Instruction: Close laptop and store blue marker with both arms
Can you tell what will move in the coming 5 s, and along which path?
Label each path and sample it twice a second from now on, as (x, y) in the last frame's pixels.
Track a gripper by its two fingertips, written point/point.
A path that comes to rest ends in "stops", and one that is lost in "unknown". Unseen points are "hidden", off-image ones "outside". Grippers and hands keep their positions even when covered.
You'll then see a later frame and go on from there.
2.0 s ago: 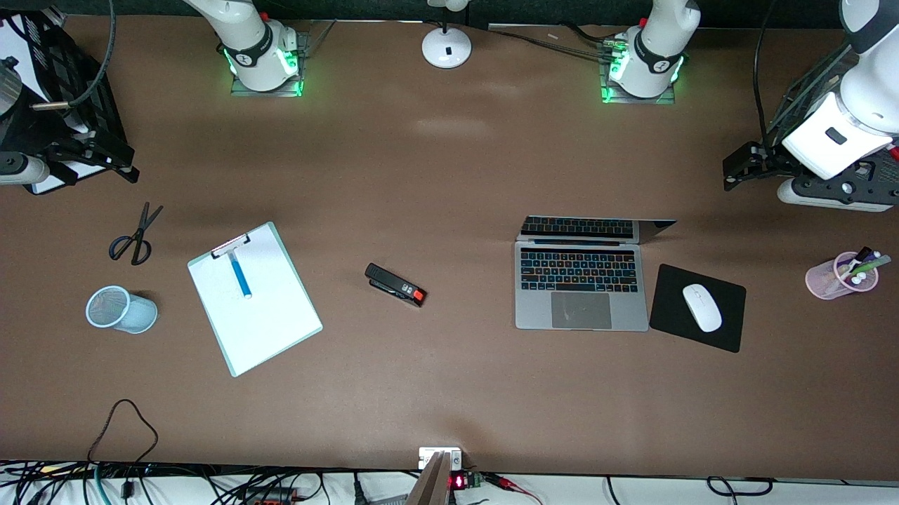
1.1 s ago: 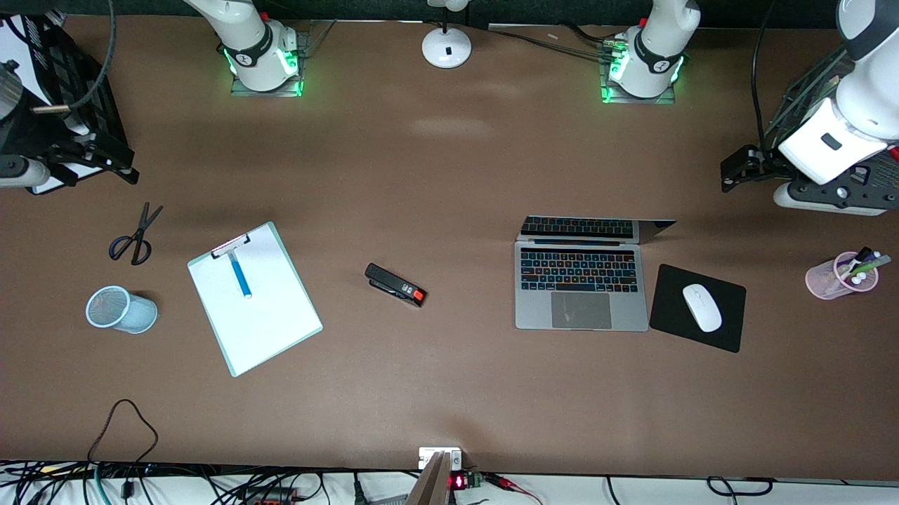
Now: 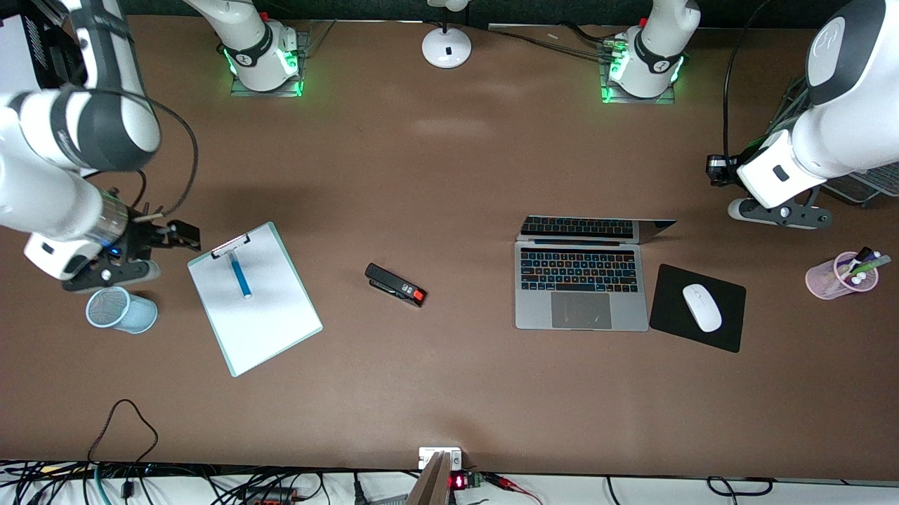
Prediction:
robot's left gripper: (711, 180)/(716, 181) (654, 169)/(654, 169) (613, 186)/(613, 186) (601, 212)/(601, 212) (598, 227)/(598, 227) (591, 247)/(591, 247) (584, 269)/(584, 269) (579, 285)/(579, 285) (582, 308)/(582, 308) (580, 316)/(580, 316) (581, 319)/(581, 319)
robot's right gripper: (150, 256)/(196, 247) (187, 277)/(229, 264) (206, 284)/(241, 270) (226, 289)/(253, 275) (232, 289)/(254, 278) (233, 289)/(249, 281) (235, 289)/(248, 282) (235, 293)/(248, 287) (239, 294)/(249, 289) (238, 299)/(244, 296) (214, 307)/(221, 302)

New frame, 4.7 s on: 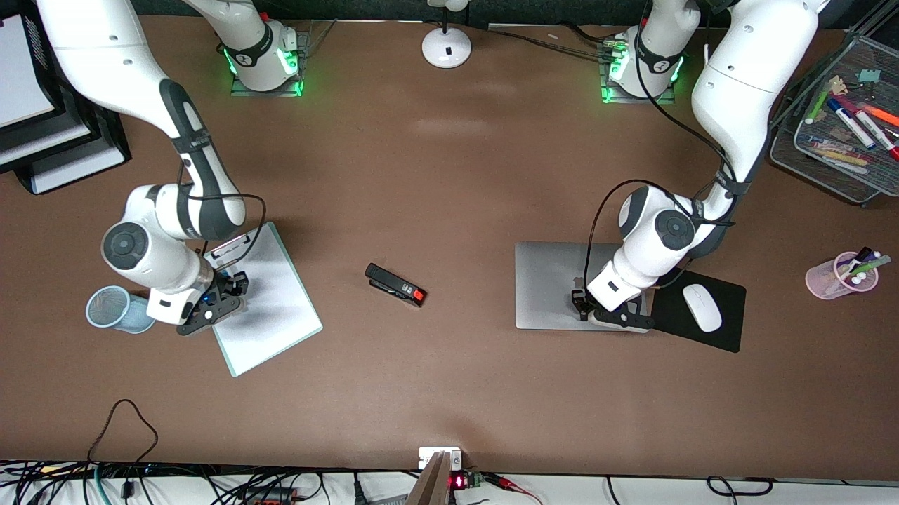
blue marker: hidden hidden (101, 289) (77, 283) (52, 271) (45, 261) (50, 260) (58, 266) (75, 281) (92, 291) (107, 295)
robot's left gripper: (580, 317)/(580, 317) (584, 321)/(584, 321) (607, 300)/(607, 300) (641, 247)/(644, 247) (670, 191)/(697, 197) (681, 174)/(734, 184) (688, 174)/(739, 183) (722, 175)/(777, 182) (739, 150)/(799, 157) (741, 146)/(801, 152) (748, 156)/(808, 161)
robot's right gripper: (233, 304)/(239, 301) (197, 303)/(203, 297) (135, 298)/(140, 290) (82, 287)/(87, 279) (63, 274)/(68, 265) (59, 262)/(64, 254) (68, 258)/(72, 250) (59, 268)/(64, 260) (80, 285)/(85, 277) (96, 292)/(100, 285) (109, 296)/(113, 288)

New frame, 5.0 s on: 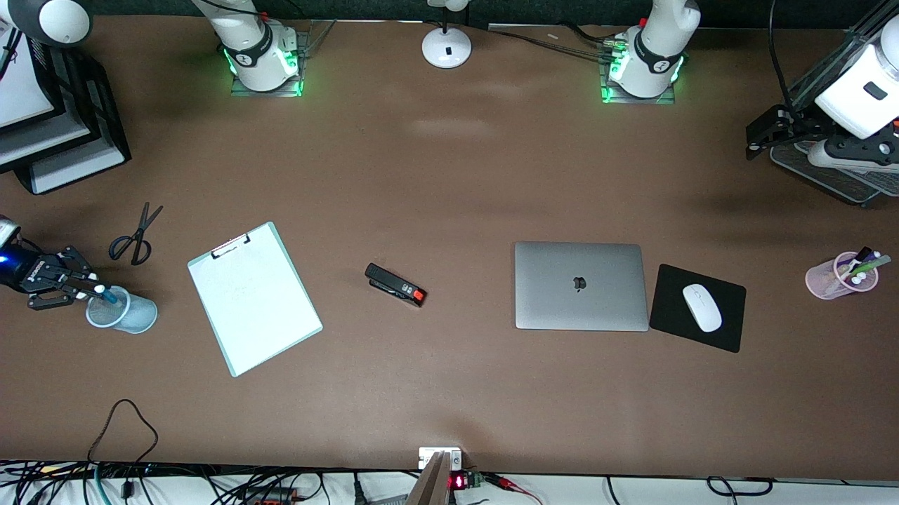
blue marker: (107, 295) (112, 299) (117, 304) stops
robot's right gripper: (109, 296)/(113, 288) (79, 310)/(101, 274) (59, 308)/(81, 264) (43, 301)/(68, 254) (62, 282)/(97, 241) (96, 268)/(140, 239) (90, 243)/(142, 226) (91, 235)/(144, 229) (123, 224)/(177, 223) (92, 196)/(149, 197) (77, 186)/(135, 185)

